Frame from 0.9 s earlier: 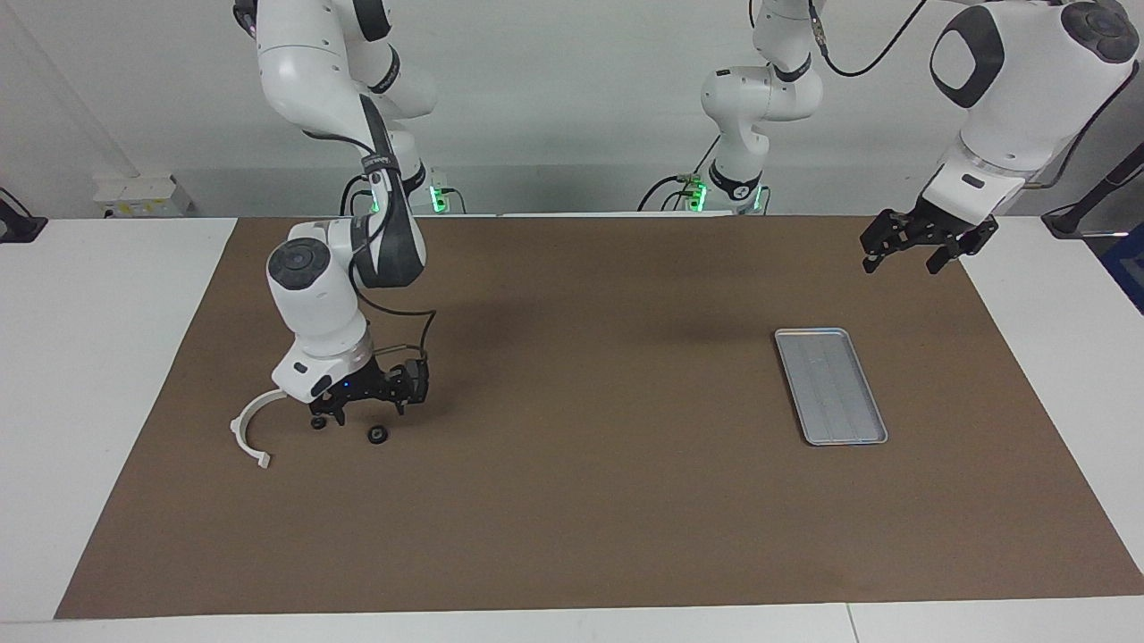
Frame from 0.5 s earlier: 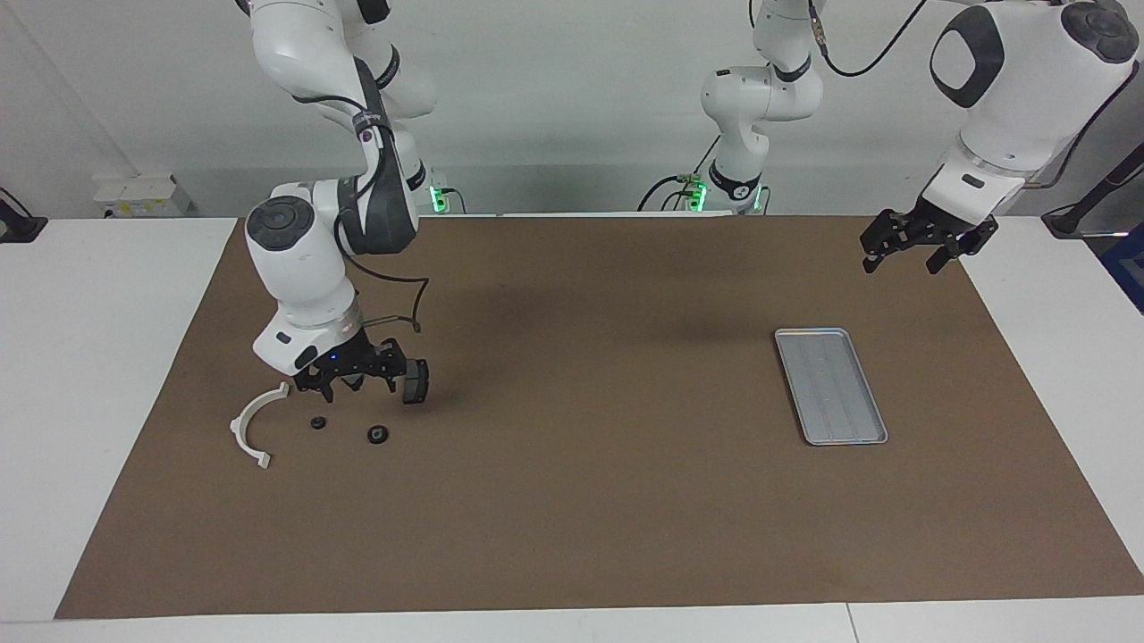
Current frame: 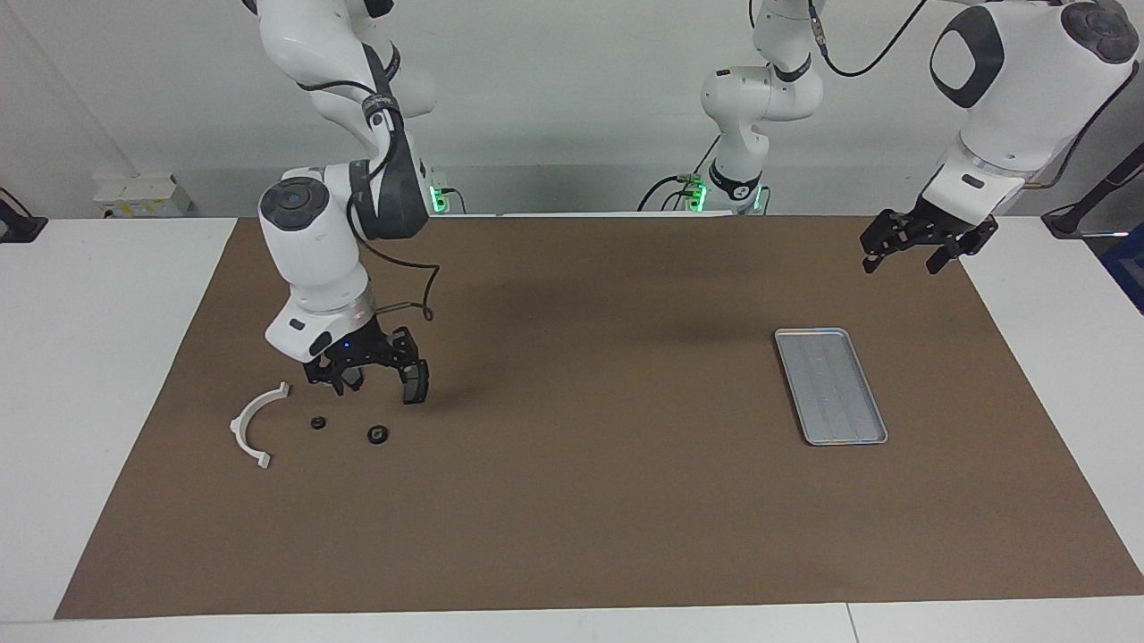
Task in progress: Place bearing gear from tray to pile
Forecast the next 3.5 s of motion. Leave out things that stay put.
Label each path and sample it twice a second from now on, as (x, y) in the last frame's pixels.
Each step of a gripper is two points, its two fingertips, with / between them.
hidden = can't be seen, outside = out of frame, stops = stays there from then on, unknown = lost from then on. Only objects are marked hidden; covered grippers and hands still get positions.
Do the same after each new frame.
robot's right gripper: (342, 391)/(400, 380) (328, 391)/(387, 382) (321, 389)/(381, 380) (306, 338)/(369, 330) (294, 266)/(359, 259) (299, 227)/(363, 220) (297, 241)/(361, 234) (298, 244)/(361, 237)

